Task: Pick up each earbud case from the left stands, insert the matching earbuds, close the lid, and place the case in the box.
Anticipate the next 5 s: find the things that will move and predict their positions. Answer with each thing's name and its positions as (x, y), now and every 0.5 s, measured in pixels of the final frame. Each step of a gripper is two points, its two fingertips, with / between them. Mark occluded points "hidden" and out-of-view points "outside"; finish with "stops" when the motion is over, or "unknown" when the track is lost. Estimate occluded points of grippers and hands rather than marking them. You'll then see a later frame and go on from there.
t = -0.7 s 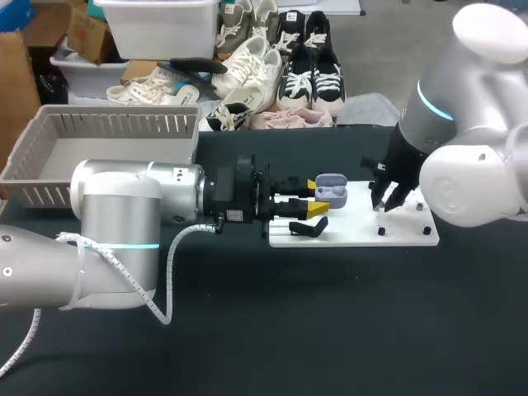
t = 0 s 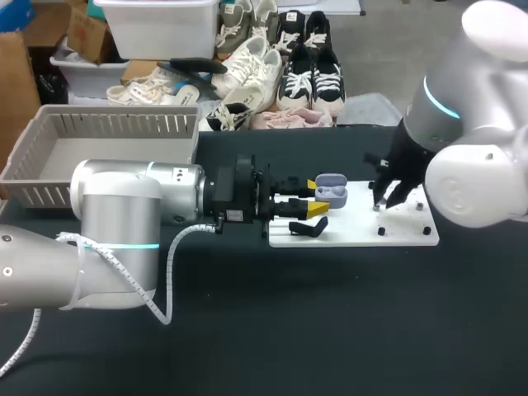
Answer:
purple earbud: (382, 202) (393, 196) (401, 189) (405, 183) (401, 177) (385, 164) (356, 161) (336, 174) (328, 180) (326, 183) (326, 184)
robot's right gripper: (380, 202)/(387, 204) (387, 197)/(394, 199) (399, 187)/(407, 188) (401, 182)/(409, 182) (401, 181)/(409, 181) (385, 164)/(393, 162) (340, 163)/(347, 160) (329, 174)/(337, 171) (324, 181)/(332, 177) (321, 183)/(329, 179) (321, 185)/(328, 181)

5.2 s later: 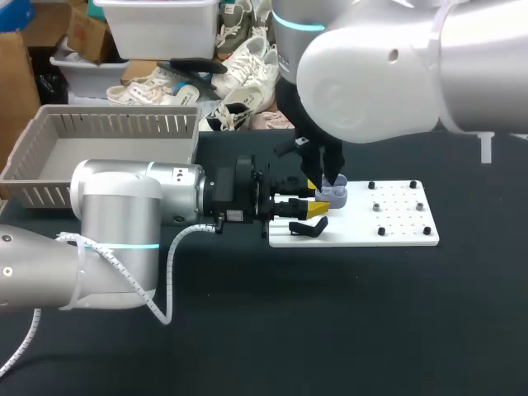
purple earbud case: (331, 191) (331, 191) (331, 191) (331, 192) (332, 192) (332, 191) (332, 191) (320, 185) (291, 168) (262, 151) (221, 132)
robot's left gripper: (327, 192)/(327, 204) (327, 192)/(327, 204) (327, 192)/(327, 204) (327, 192)/(328, 204) (327, 192)/(328, 204) (327, 192)/(328, 204) (327, 192)/(328, 204) (327, 192)/(328, 204) (327, 192)/(327, 204) (295, 171)/(296, 182) (204, 116)/(209, 128)
robot's right gripper: (321, 185)/(328, 182) (322, 186)/(330, 182) (322, 186)/(330, 183) (325, 189)/(332, 186) (324, 192)/(335, 187) (326, 173)/(351, 163) (339, 156)/(390, 149) (334, 179)/(384, 171) (338, 160)/(391, 154) (358, 151)/(409, 141) (360, 154)/(411, 144)

